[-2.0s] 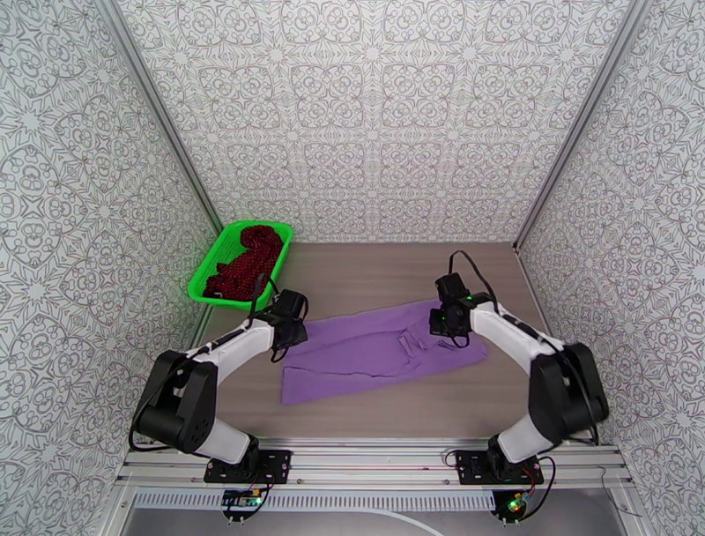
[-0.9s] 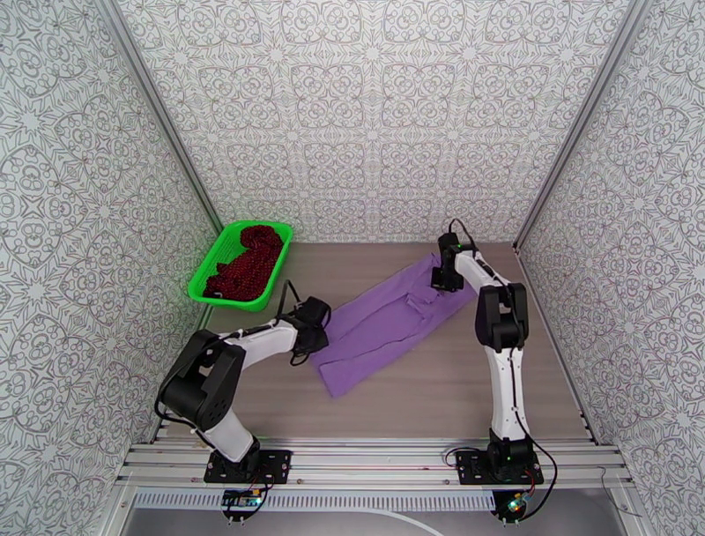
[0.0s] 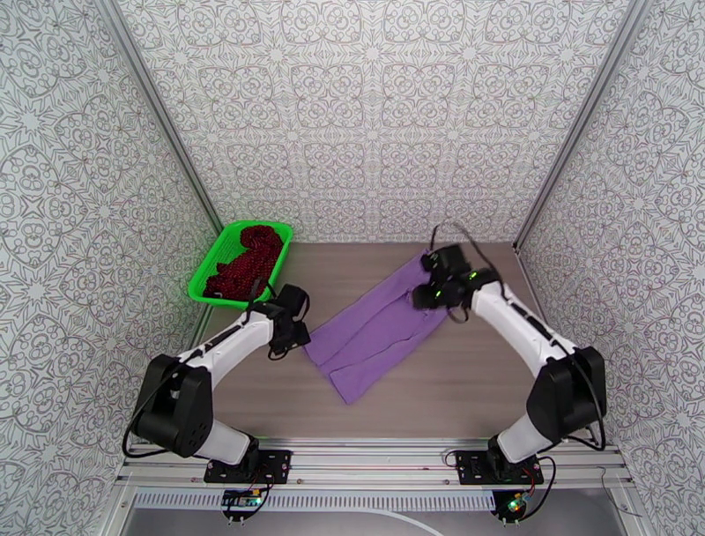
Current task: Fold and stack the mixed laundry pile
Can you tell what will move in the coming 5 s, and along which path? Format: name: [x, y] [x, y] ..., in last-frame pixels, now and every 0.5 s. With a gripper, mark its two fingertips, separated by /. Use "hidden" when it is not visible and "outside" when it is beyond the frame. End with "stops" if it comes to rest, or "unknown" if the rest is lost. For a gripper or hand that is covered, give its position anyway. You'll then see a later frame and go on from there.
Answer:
left gripper: [304, 345]/[310, 336] [313, 348]/[320, 337] [313, 348]/[319, 339] [312, 344]/[314, 341] [313, 342]/[314, 340] [313, 345]/[314, 343] [306, 352]/[307, 350] [339, 314]/[340, 312] [351, 308]/[352, 306] [363, 302]/[364, 300] [374, 296]/[376, 293]
right gripper: [416, 303]/[413, 294] [391, 347]/[387, 338] [365, 377]/[360, 368] [338, 410]/[333, 401] [334, 403]/[332, 400] [335, 400]/[333, 398] [329, 411]/[327, 409] [365, 377]/[362, 375] [380, 365]/[377, 362] [395, 352]/[393, 350] [410, 340]/[408, 337]

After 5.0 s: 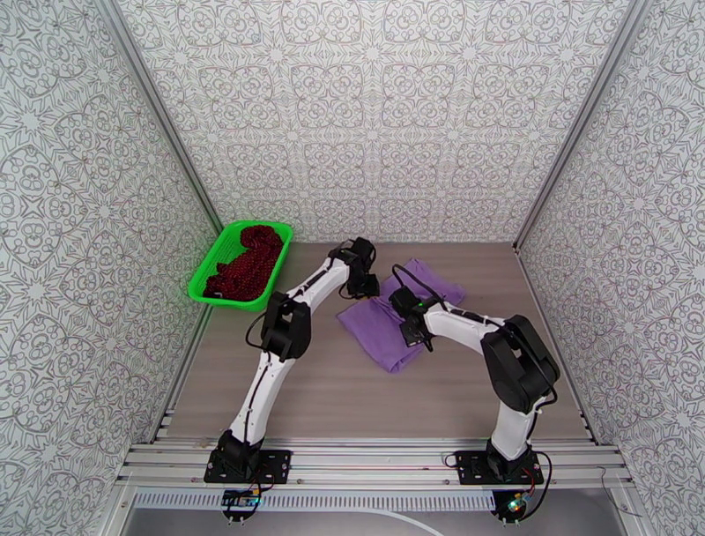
purple shirt: [399, 317] [399, 317] [399, 317] [400, 314] [396, 315] [388, 322] [380, 329] [371, 337] stops
left gripper: [374, 296]/[376, 293] [362, 293]/[383, 284] [366, 282]/[376, 274] [361, 307]/[365, 304] [353, 320]/[355, 318] [343, 330]/[346, 328] [333, 340]/[336, 338] [323, 350]/[326, 348] [338, 325]/[343, 322] [360, 292]/[367, 286] [373, 282]/[382, 275]
right gripper: [410, 340]/[408, 337] [412, 333]/[407, 329] [411, 335]/[406, 329] [414, 334]/[411, 331] [413, 331]/[411, 328] [402, 349]/[399, 344] [389, 371]/[385, 365] [375, 393]/[371, 386] [394, 365]/[387, 357] [421, 325]/[410, 315] [433, 311]/[420, 298]

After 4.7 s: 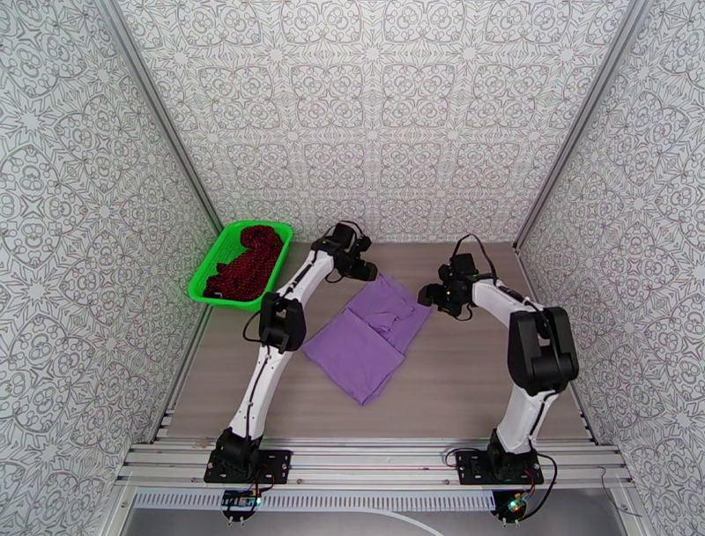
purple shirt: [369, 339] [369, 339] [369, 339] [370, 338] [370, 337] [369, 336] [367, 335] [362, 337] [356, 346] [356, 351] [357, 352]
left gripper: [369, 279]/[377, 272] [376, 283]/[385, 277] [382, 286]/[389, 281] [382, 284]/[385, 281] [381, 282]/[384, 279] [379, 278]/[381, 276] [374, 276]/[375, 273] [358, 281]/[359, 277] [338, 307]/[339, 302] [331, 329]/[332, 324] [326, 337]/[326, 332]
right gripper: [432, 309]/[420, 298] [434, 312]/[420, 298] [436, 314]/[420, 299] [434, 312]/[423, 301] [431, 305]/[428, 301] [428, 299]/[427, 296] [423, 295]/[422, 292] [403, 305]/[403, 301] [380, 336]/[380, 332] [366, 358]/[366, 354] [366, 370]/[365, 364]

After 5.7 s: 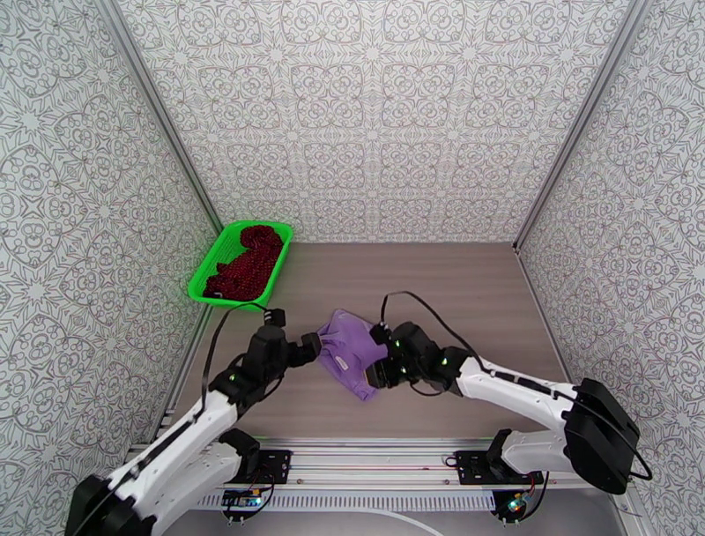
left gripper: [319, 343]/[318, 339] [323, 342]/[322, 336] [326, 341]/[325, 334] [325, 337]/[324, 331] [322, 340]/[320, 334] [318, 345]/[316, 342] [327, 349]/[325, 345] [347, 363]/[346, 355] [354, 372]/[354, 364] [354, 378]/[354, 370] [354, 385]/[355, 377]
right gripper: [371, 383]/[367, 373] [367, 360]/[363, 350] [363, 337]/[360, 326] [353, 329]/[349, 319] [347, 324]/[343, 317] [351, 323]/[348, 319] [365, 324]/[362, 318] [387, 327]/[384, 319] [396, 337]/[394, 328] [397, 352]/[394, 343] [399, 367]/[395, 358]

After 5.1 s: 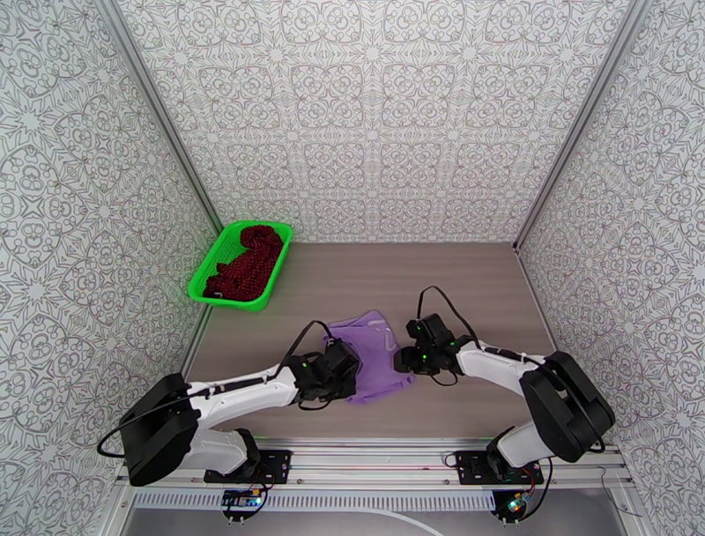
purple shirt: [369, 357] [352, 360] [338, 363] [338, 362] [343, 361] [361, 355] [372, 347] [372, 347] [374, 344] [377, 323] [377, 282]
left gripper: [354, 386]/[355, 378] [332, 384]/[333, 377] [310, 367]/[309, 358] [315, 371]/[312, 362] [323, 394]/[326, 386] [308, 373]/[333, 362] [340, 325]/[346, 319] [341, 328]/[346, 320] [346, 343]/[349, 338] [350, 321]/[351, 318] [348, 279]/[349, 276]
right gripper: [399, 369]/[395, 361] [392, 369]/[390, 361] [367, 350]/[363, 341] [356, 332]/[351, 325] [370, 339]/[366, 336] [393, 357]/[390, 352] [400, 359]/[397, 351] [404, 350]/[401, 344] [407, 351]/[406, 347] [407, 329]/[407, 325] [408, 287]/[408, 284]

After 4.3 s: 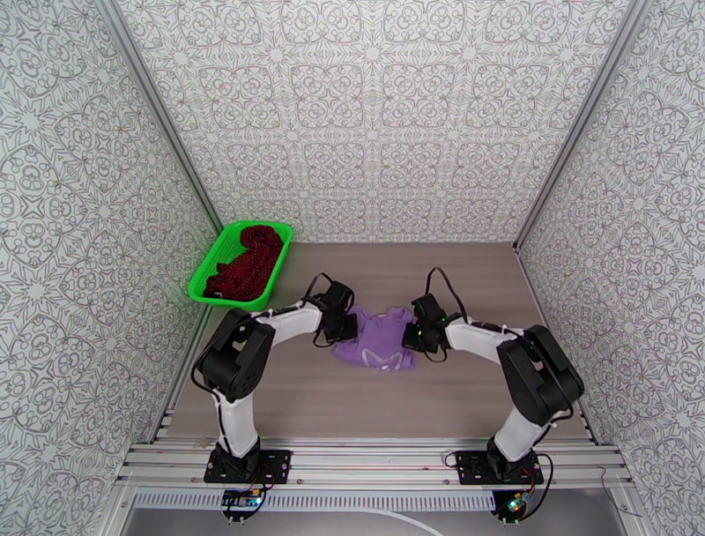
purple shirt: [377, 340] [377, 298] [377, 270] stops
red polka-dot garment: [247, 267] [247, 267] [247, 267] [247, 267] [247, 267] [247, 267] [247, 267] [239, 255] [266, 274] [330, 278] [365, 319]
left gripper: [351, 337]/[352, 334] [349, 295]/[350, 293] [346, 269]/[349, 266] [348, 261]/[355, 255] [301, 218]/[306, 208] [257, 259]/[271, 248] [252, 276]/[258, 271] [243, 227]/[246, 224] [261, 201]/[262, 196] [322, 216]/[322, 210] [362, 297]/[362, 292]
right gripper: [407, 345]/[407, 342] [408, 304]/[408, 301] [407, 275]/[406, 270] [407, 266]/[401, 260] [418, 256]/[415, 247] [419, 287]/[417, 276] [419, 305]/[416, 294] [420, 300]/[419, 289] [424, 296]/[423, 284] [428, 305]/[427, 293] [430, 311]/[429, 299]

